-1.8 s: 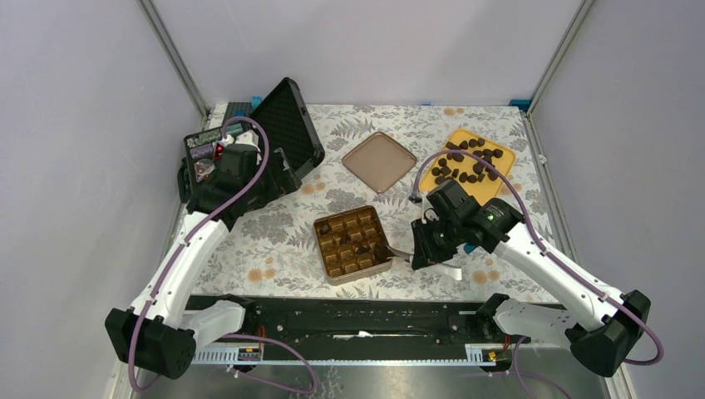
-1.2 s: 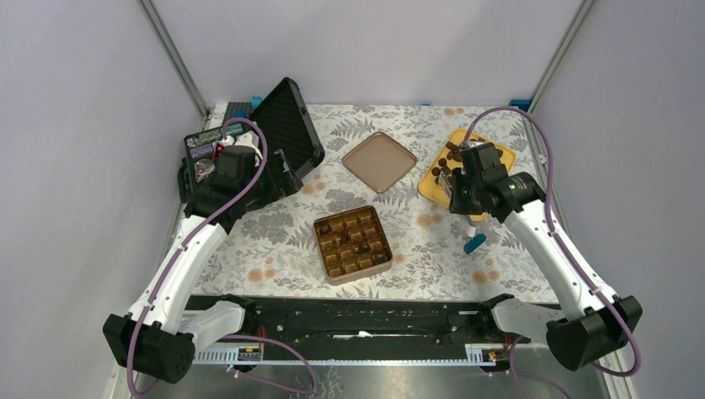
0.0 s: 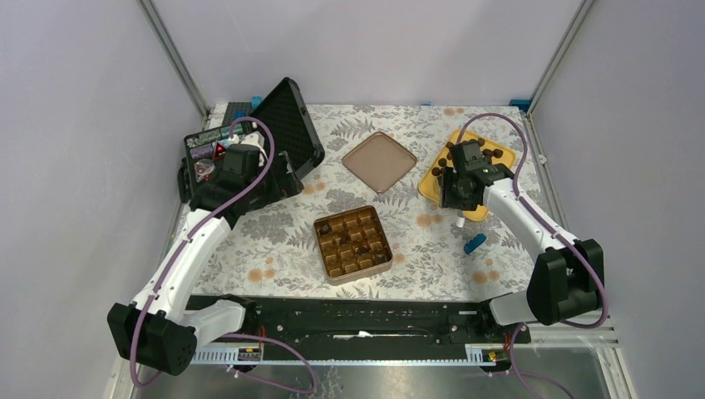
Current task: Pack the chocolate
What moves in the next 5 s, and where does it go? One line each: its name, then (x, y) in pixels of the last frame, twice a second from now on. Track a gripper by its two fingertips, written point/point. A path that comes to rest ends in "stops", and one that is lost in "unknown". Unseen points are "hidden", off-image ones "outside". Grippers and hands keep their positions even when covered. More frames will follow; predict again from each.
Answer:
metal tongs: (453, 192) (451, 195) (449, 192) (453, 194) (437, 203) (390, 230) (365, 247) (364, 247) (393, 230) (446, 203) (445, 215)
dark chocolate piece: (439, 180) hidden hidden (443, 169) (418, 178) (355, 210) (331, 234) (328, 240) stops
robot's right gripper: (443, 206)/(457, 207) (441, 205)/(455, 206) (441, 202)/(452, 203) (447, 201)/(459, 202) (436, 197)/(447, 196) (383, 242)/(392, 236) (364, 255)/(372, 248) (357, 258)/(369, 249) (373, 236)/(377, 233) (446, 206)/(451, 206) (455, 205)/(459, 206)

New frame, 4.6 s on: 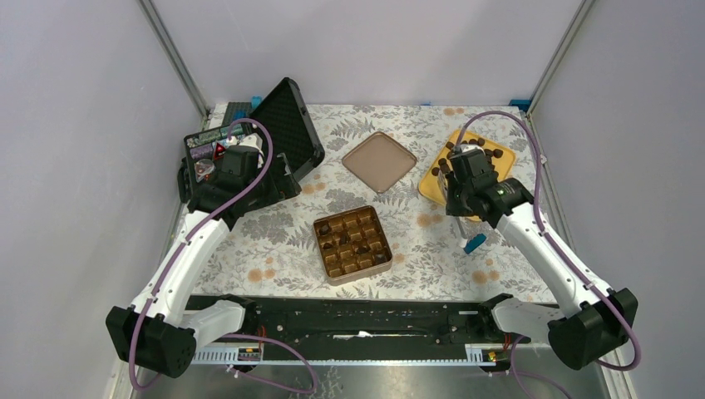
metal tongs: (454, 205) (442, 219) (430, 232) (422, 238) (419, 239) (416, 240) (416, 241) (418, 241) (425, 232) (444, 202) (450, 200)
robot's right gripper: (450, 207)/(454, 207) (447, 206)/(451, 207) (424, 235)/(428, 235) (419, 243)/(427, 243) (414, 241)/(424, 241) (410, 240)/(423, 240) (409, 241)/(426, 241) (411, 244)/(423, 244) (416, 237)/(420, 237) (443, 209)/(448, 209) (443, 208)/(453, 209)

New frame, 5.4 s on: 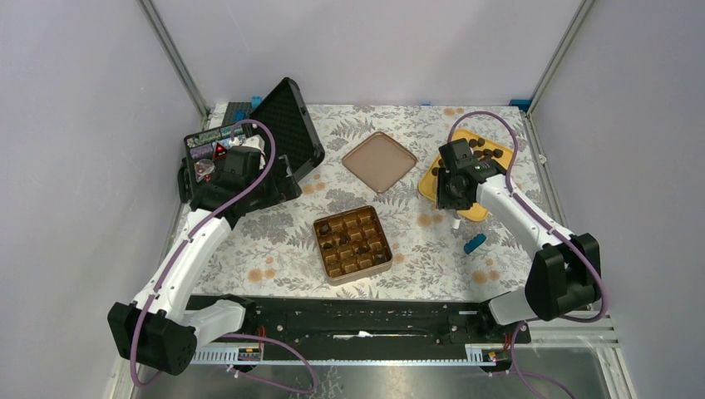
metal tongs: (451, 193) (447, 189) (443, 183) (442, 183) (445, 184) (441, 191) (417, 210) (376, 258) (371, 267) (368, 269) (392, 248)
dark chocolate piece: (436, 172) hidden hidden hidden hidden hidden (390, 182) (337, 238) (333, 250) (332, 255) (332, 257)
robot's right gripper: (442, 207)/(453, 208) (440, 203)/(451, 203) (437, 196)/(449, 196) (437, 194)/(448, 194) (438, 195)/(448, 194) (447, 195)/(458, 195) (408, 220)/(418, 216) (377, 269)/(385, 261) (373, 280)/(379, 271) (370, 281)/(379, 271) (370, 269)/(374, 264)

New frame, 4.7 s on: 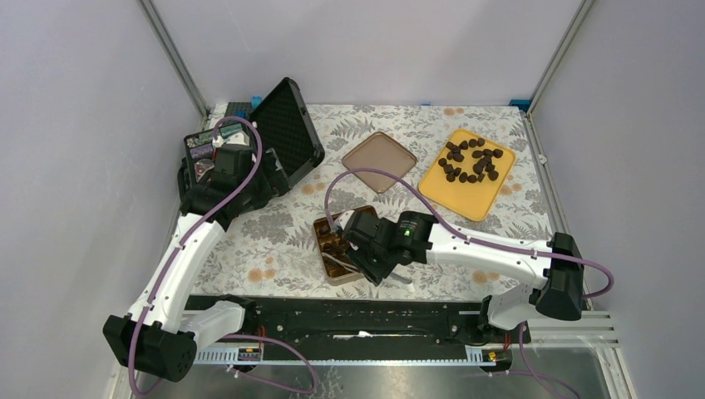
metal tongs: (367, 268) (415, 230) (464, 192) (464, 186) (463, 180) (464, 175) (468, 172) (469, 170) (467, 170) stops
robot's right gripper: (369, 278)/(377, 268) (383, 242)/(388, 238) (460, 200)/(467, 200) (456, 195)/(466, 197) (457, 191)/(467, 193) (459, 190)/(469, 192) (461, 183)/(473, 186) (463, 180)/(475, 183) (459, 179)/(471, 182) (457, 184)/(467, 187) (458, 186)/(467, 188)

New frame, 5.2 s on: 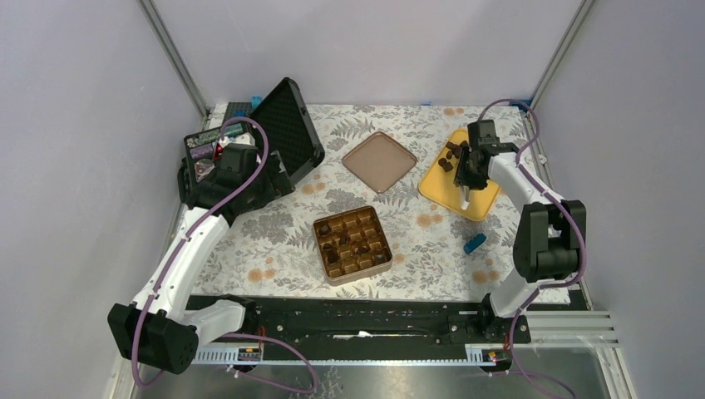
metal tongs: (465, 173) (468, 171) (460, 184) (451, 196) (449, 199) (448, 201) (447, 201) (448, 202) (448, 200) (412, 243) (381, 279)
dark chocolate piece: (458, 179) (462, 177) hidden hidden hidden hidden hidden hidden (438, 173) (384, 225) (338, 267)
robot's right gripper: (458, 185)/(468, 187) (464, 179)/(473, 181) (450, 199)/(460, 201) (441, 208)/(450, 210) (442, 209)/(453, 209) (441, 211)/(453, 211) (440, 213)/(453, 213) (443, 214)/(454, 214) (440, 206)/(451, 206) (396, 259)/(404, 252) (382, 288)/(389, 279)

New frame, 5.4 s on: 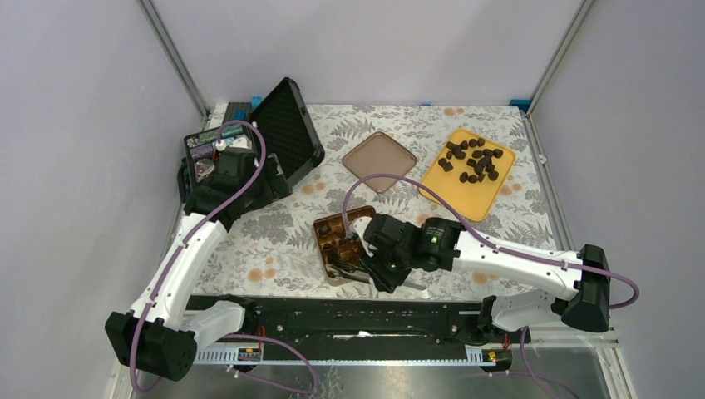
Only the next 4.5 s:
metal tongs: (378, 279) (379, 276) (409, 217) (456, 185) (456, 180) (454, 176) (453, 175) (440, 178) (393, 205) (371, 233)
dark chocolate piece: (447, 169) (447, 169) (447, 169) (447, 169) hidden hidden hidden (420, 154) (370, 183) (345, 213)
robot's right gripper: (378, 288)/(384, 279) (378, 284)/(383, 278) (404, 224)/(409, 221) (455, 188)/(464, 189) (447, 193)/(460, 195) (448, 192)/(462, 193) (449, 187)/(459, 188) (450, 184)/(460, 185) (378, 224)/(387, 219) (366, 240)/(374, 234)

